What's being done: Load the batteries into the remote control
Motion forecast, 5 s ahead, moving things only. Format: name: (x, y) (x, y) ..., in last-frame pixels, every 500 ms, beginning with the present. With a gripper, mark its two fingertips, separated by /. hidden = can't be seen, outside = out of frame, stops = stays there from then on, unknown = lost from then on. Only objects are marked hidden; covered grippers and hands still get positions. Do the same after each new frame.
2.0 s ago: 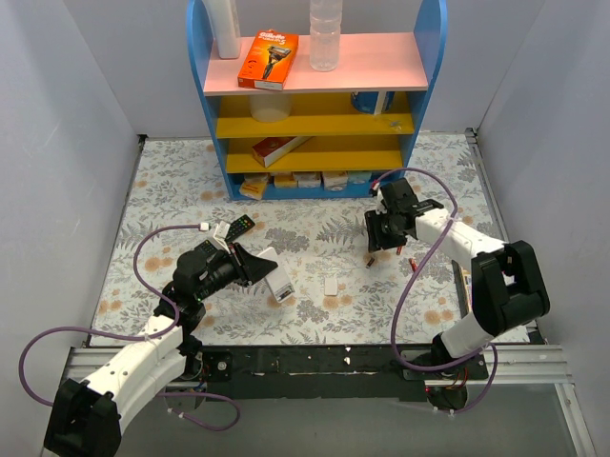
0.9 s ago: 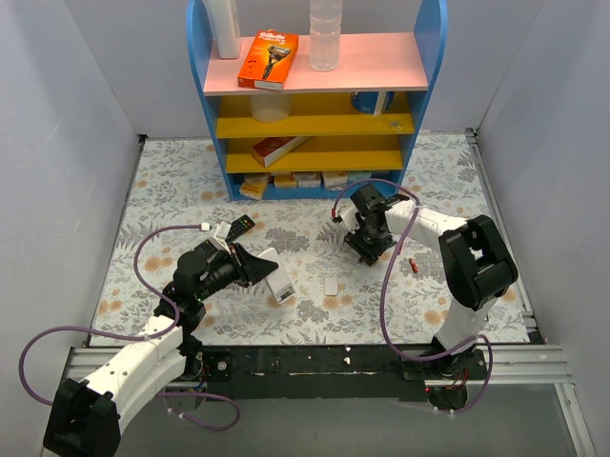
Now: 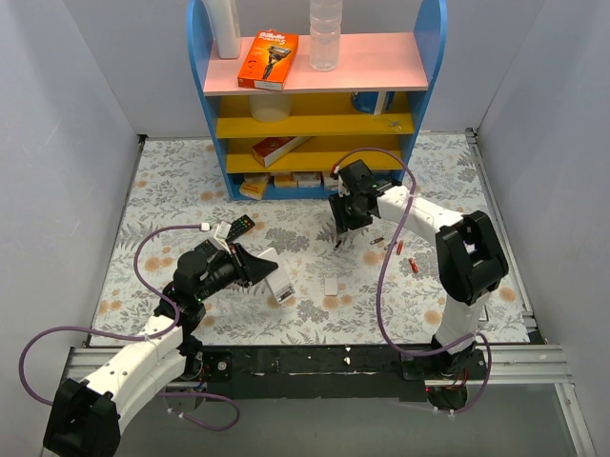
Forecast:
white remote control: (275, 274) (275, 274) (275, 274) (275, 274) (275, 274) (275, 274) (275, 273) (274, 268) (274, 257) (274, 241) (272, 231)
small dark battery: (337, 245) (327, 239) (330, 244) (331, 245) (330, 244) (329, 241) (330, 240) (340, 244) (316, 237) (301, 241) (293, 245)
robot's left gripper: (274, 263)/(277, 264) (274, 263)/(277, 264) (274, 263)/(277, 263) (274, 263)/(277, 263) (274, 262)/(276, 263) (273, 263)/(276, 263) (273, 263)/(276, 264) (271, 256)/(273, 256) (269, 247)/(270, 246) (267, 225)/(268, 224) (267, 221)/(268, 220)
robot's right gripper: (338, 232)/(352, 228) (329, 231)/(342, 230) (329, 239)/(340, 237) (328, 235)/(342, 235) (328, 235)/(344, 241) (325, 231)/(335, 235) (332, 234)/(335, 236) (344, 240)/(344, 240) (319, 224)/(319, 224) (300, 229)/(300, 229) (294, 230)/(294, 230)

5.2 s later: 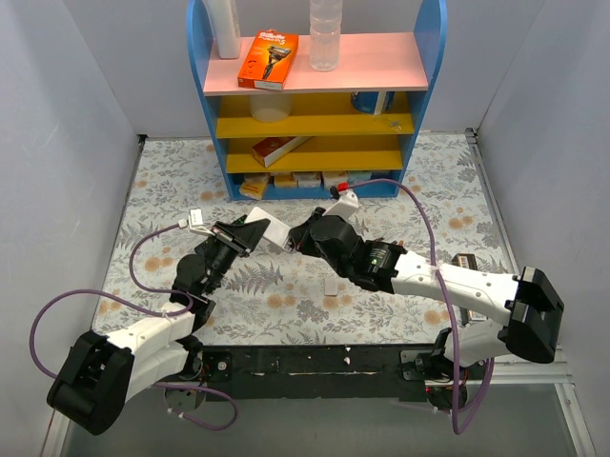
robot's right gripper: (294, 229)/(294, 229) (295, 230)/(295, 230) (290, 232)/(291, 232) (284, 230)/(294, 232) (280, 228)/(294, 231) (279, 228)/(296, 232) (278, 228)/(303, 230) (310, 205)/(331, 194) (300, 224)/(307, 213) (299, 231)/(307, 222) (300, 235)/(303, 232)

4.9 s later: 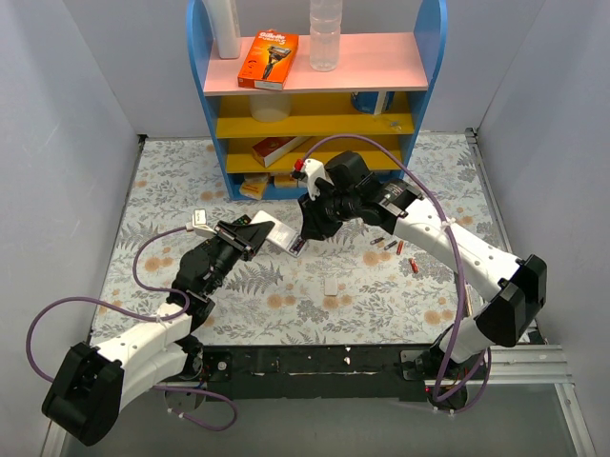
white remote control: (279, 233) (279, 233) (279, 233) (277, 234) (275, 235) (274, 236) (273, 238) (273, 241) (271, 241) (275, 253) (285, 277)
robot's left gripper: (272, 224)/(272, 221) (272, 224)/(273, 222) (272, 223)/(273, 221) (271, 226)/(271, 224) (270, 226)/(271, 224) (267, 226)/(267, 223) (266, 229)/(267, 227) (267, 232)/(267, 229) (266, 232)/(267, 229) (260, 238)/(271, 226) (201, 230)/(231, 218)
robot's right gripper: (301, 235)/(304, 232) (300, 235)/(301, 234) (300, 235)/(300, 235) (297, 239)/(297, 239) (295, 242)/(295, 242) (287, 244)/(293, 237) (279, 252)/(300, 226) (280, 265)/(298, 238) (284, 262)/(297, 242) (293, 272)/(302, 254) (301, 292)/(307, 275)

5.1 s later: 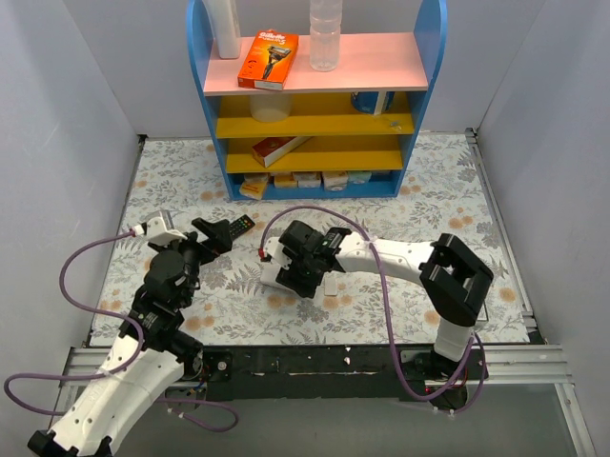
white battery cover: (331, 286) (331, 286) (331, 286) (326, 291) (321, 296) (319, 297) (319, 297) (319, 298) (319, 299) hidden hidden
robot's left gripper: (195, 231)/(226, 219) (178, 240)/(212, 228) (179, 238)/(214, 227) (179, 237)/(214, 226) (180, 237)/(215, 226) (181, 237)/(216, 226) (182, 237)/(217, 227) (198, 238)/(232, 230) (236, 266)/(266, 260) (253, 282)/(277, 277) (258, 283)/(278, 279)
robot's right gripper: (301, 294)/(307, 276) (304, 300)/(309, 282) (310, 305)/(315, 281) (327, 300)/(330, 274) (334, 295)/(336, 275) (333, 295)/(336, 276) (333, 294)/(335, 278) (335, 297)/(339, 282) (329, 294)/(335, 279) (317, 296)/(324, 281) (314, 298)/(320, 283)

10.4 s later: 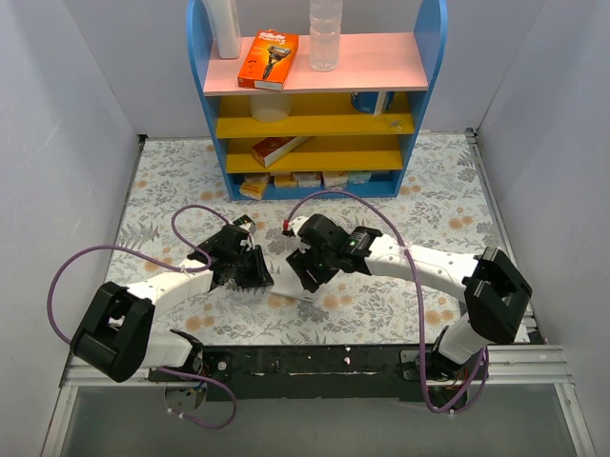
white battery cover: (308, 292) (309, 290) (310, 289) (310, 289) (311, 289) (311, 289) (314, 289) (320, 290) stops
robot's right gripper: (305, 285)/(319, 271) (312, 282)/(325, 279) (312, 284)/(324, 282) (312, 289)/(322, 288) (311, 291)/(320, 290) (310, 291)/(319, 290) (311, 292)/(320, 290) (311, 287)/(323, 283) (318, 279)/(333, 273) (331, 296)/(341, 275) (328, 298)/(333, 275)

